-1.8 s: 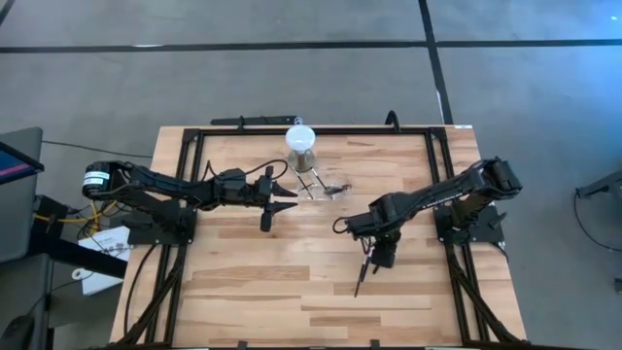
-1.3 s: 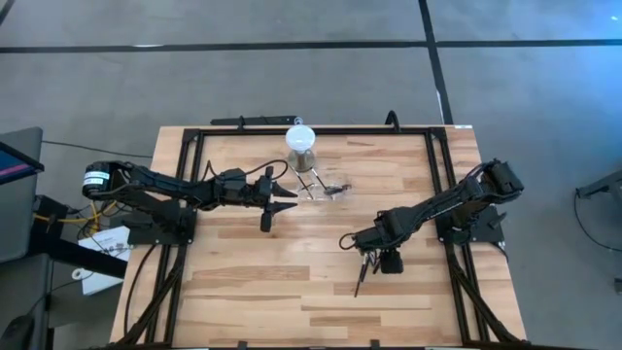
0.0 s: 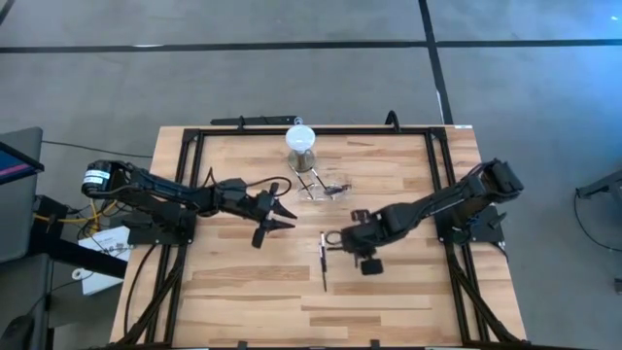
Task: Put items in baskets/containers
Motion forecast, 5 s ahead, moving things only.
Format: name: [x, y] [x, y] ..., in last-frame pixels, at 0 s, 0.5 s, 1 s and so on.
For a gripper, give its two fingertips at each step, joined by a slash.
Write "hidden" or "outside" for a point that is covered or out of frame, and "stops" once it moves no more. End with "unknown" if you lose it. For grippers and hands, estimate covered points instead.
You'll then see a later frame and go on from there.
large makeup brush: hidden hidden hidden hidden [393, 189] [393, 189] [393, 189] [392, 189] [391, 190] [377, 197] [362, 208]
long thin makeup brush: [324, 267] [314, 269] stops
small makeup brush: [323, 252] [313, 253] stops
robot's right gripper: [355, 249]/[355, 247] [359, 204]/[359, 203] [355, 179]/[355, 179] [388, 150]/[388, 150] [387, 168]/[388, 167] [387, 180]/[395, 175] [385, 186]/[392, 181] [384, 186]/[390, 183] [386, 185]/[388, 184] [370, 193]/[371, 192] [353, 207]/[354, 206]

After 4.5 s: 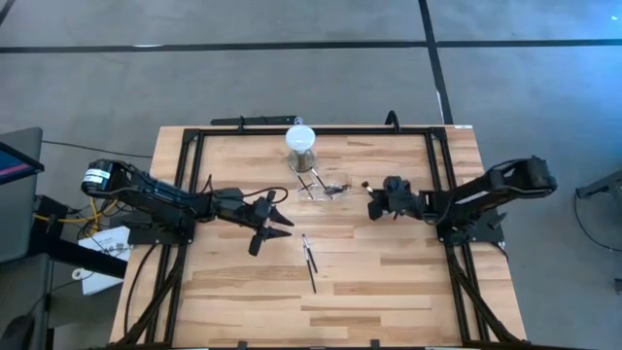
large makeup brush: [377, 197] [362, 208] [327, 216] [312, 221] [303, 224] [303, 224] [304, 222] [307, 198] [308, 182] [305, 177] [302, 174]
robot's left gripper: [294, 226]/[292, 234] [294, 226]/[292, 234] [297, 211]/[295, 219] [296, 214]/[294, 223] [294, 219]/[292, 228] [293, 220]/[292, 226] [293, 221]/[293, 221] [295, 199]/[295, 200] [295, 183]/[295, 183] [294, 180]/[294, 180] [289, 176]/[289, 176]
robot's right gripper: [370, 193]/[371, 192] [353, 207]/[354, 206] [318, 214]/[319, 211] [296, 222]/[296, 220] [296, 223]/[295, 221] [296, 223]/[295, 221] [295, 220]/[295, 216] [295, 197]/[296, 191] [303, 184]/[305, 179] [309, 188]/[311, 183] [311, 193]/[313, 188]

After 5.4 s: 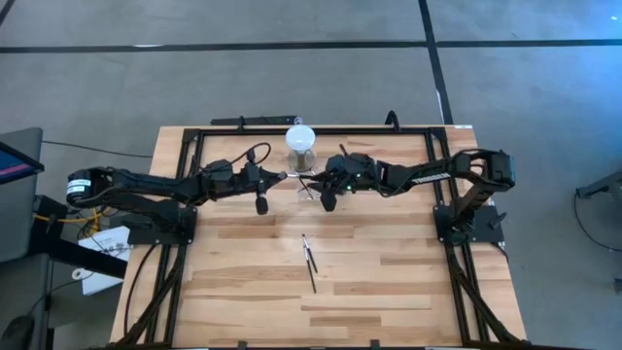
large makeup brush: [299, 176] [296, 181] [304, 183] [306, 185] stops
robot's left gripper: [286, 177]/[286, 177] [282, 180]/[282, 180] [289, 181]/[289, 182] [291, 173]/[292, 178] [291, 177]/[291, 185] [288, 190]/[288, 197] stops
robot's right gripper: [307, 185]/[309, 179] [310, 179]/[312, 174] [311, 176]/[313, 170] [311, 176]/[313, 171] [309, 202]/[310, 195] [315, 243]/[318, 238] [302, 242]/[305, 236] [310, 238]/[313, 235] stops

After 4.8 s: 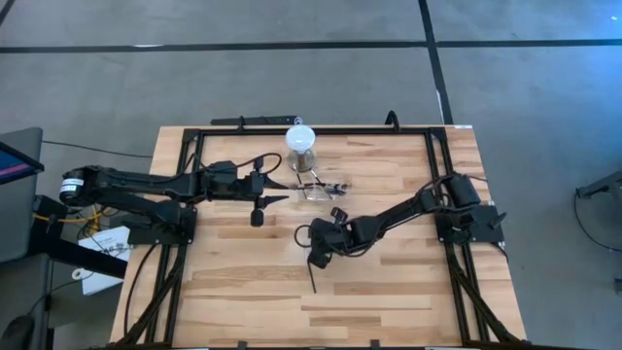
small makeup brush: hidden hidden [319, 240] [321, 242] [324, 244] [326, 245] [326, 245] [325, 243] [322, 239] [322, 229] [329, 214]
robot's left gripper: [288, 189]/[288, 196] [288, 189]/[288, 196] [288, 189]/[288, 196] [289, 189]/[288, 195] [289, 188]/[289, 195] [289, 188]/[289, 195] [289, 189]/[289, 195] [289, 189]/[289, 196] [291, 232]/[289, 238] [298, 229]/[296, 237] [300, 223]/[299, 231]
robot's right gripper: [314, 237]/[315, 234] [320, 245]/[321, 241] [327, 243]/[328, 239] [351, 223]/[353, 219] [324, 243]/[325, 239] [316, 242]/[317, 238] [317, 246]/[320, 239] [317, 239]/[319, 236] [311, 233]/[312, 233] [306, 233]/[307, 233] [311, 228]/[311, 227]

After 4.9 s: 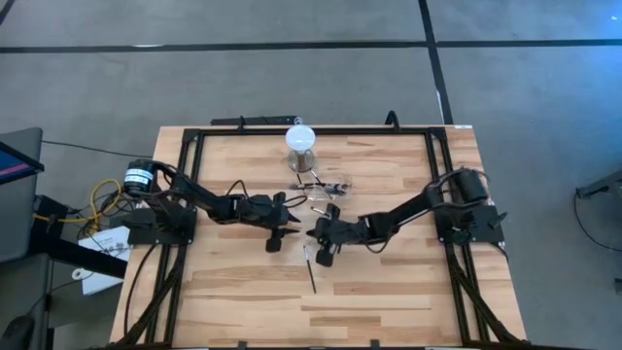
large makeup brush: [308, 186] [308, 186] [308, 186] [308, 186] [302, 195] [298, 195] [298, 191] stops
small makeup brush: [328, 216] [331, 209] [332, 210] [331, 209] hidden [340, 227] [343, 234] [348, 240] [346, 238] [344, 236] [332, 236]
clear plastic organizer: [324, 188] [324, 188] [324, 188] [324, 188] [316, 199] [312, 199] [314, 192] stops
slim silver and black brush: [300, 181] [300, 181] [300, 181] [300, 181] [296, 196] [292, 199] [291, 189] stops
slim silver and black brush: [321, 183] [321, 183] [321, 183] [321, 183] [316, 194] [313, 194] [312, 188] stops
robot's left gripper: [300, 224]/[299, 232] [301, 223]/[299, 231] [301, 223]/[300, 231] [301, 222]/[300, 231] [301, 222]/[300, 231] [302, 221]/[301, 229] [299, 202]/[301, 210] [303, 211]/[303, 220] [302, 211]/[301, 220] [302, 213]/[301, 222] [305, 229]/[305, 237]
robot's right gripper: [306, 234]/[306, 234] [338, 223]/[341, 216] [338, 219]/[341, 212] [333, 212]/[335, 205] [329, 215]/[330, 208] [320, 212]/[321, 205] [330, 223]/[331, 215] [343, 243]/[342, 236] [346, 240]/[345, 233] [344, 240]/[343, 235] [328, 237]/[327, 236]

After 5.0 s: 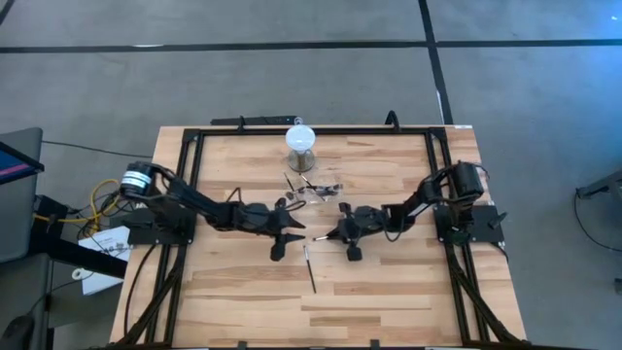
small makeup brush: [332, 236] [322, 230] [318, 231] [316, 231] [315, 231] [314, 231] [300, 224] [286, 217] [294, 207] [302, 198] [310, 189]
robot's left gripper: [305, 229]/[305, 237] [305, 233]/[305, 242] [307, 230]/[307, 239] [307, 230]/[307, 239] [307, 230]/[307, 239] [307, 229]/[307, 235] [307, 230]/[307, 231] [285, 218]/[285, 218] [276, 190]/[276, 191] [291, 179]/[291, 179] [297, 180]/[293, 180]
robot's right gripper: [328, 237]/[327, 236] [314, 231]/[314, 231] [316, 232]/[316, 231] [313, 233]/[313, 232] [311, 233]/[311, 232] [310, 233]/[310, 232] [310, 234]/[310, 233] [311, 235]/[311, 228] [310, 232]/[310, 224] stops

